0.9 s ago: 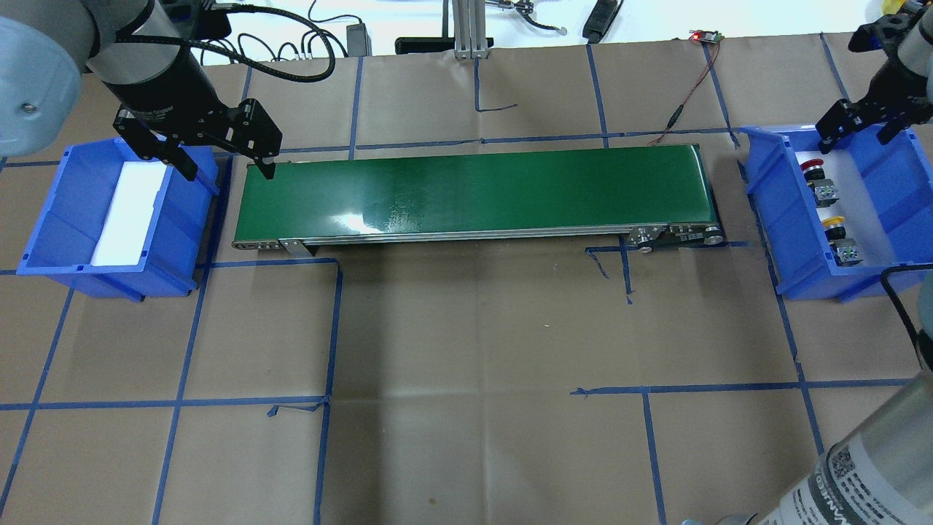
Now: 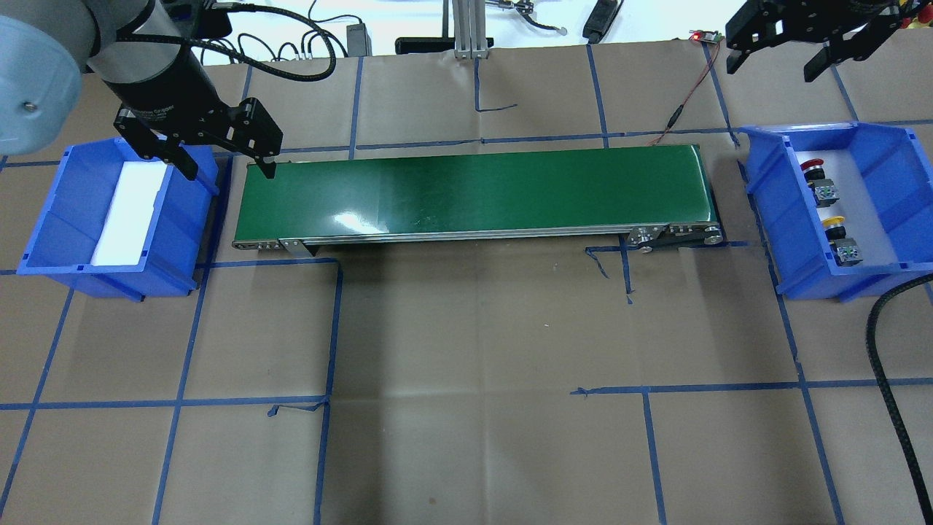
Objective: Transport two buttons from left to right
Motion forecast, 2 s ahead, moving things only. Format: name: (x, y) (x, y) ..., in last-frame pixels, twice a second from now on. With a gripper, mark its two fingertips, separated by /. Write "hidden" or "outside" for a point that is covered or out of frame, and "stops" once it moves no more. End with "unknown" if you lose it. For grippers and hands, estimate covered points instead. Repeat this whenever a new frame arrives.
robot's right gripper: (733, 67)/(806, 75) (675, 128)/(753, 140) (645, 178)/(725, 180) stops

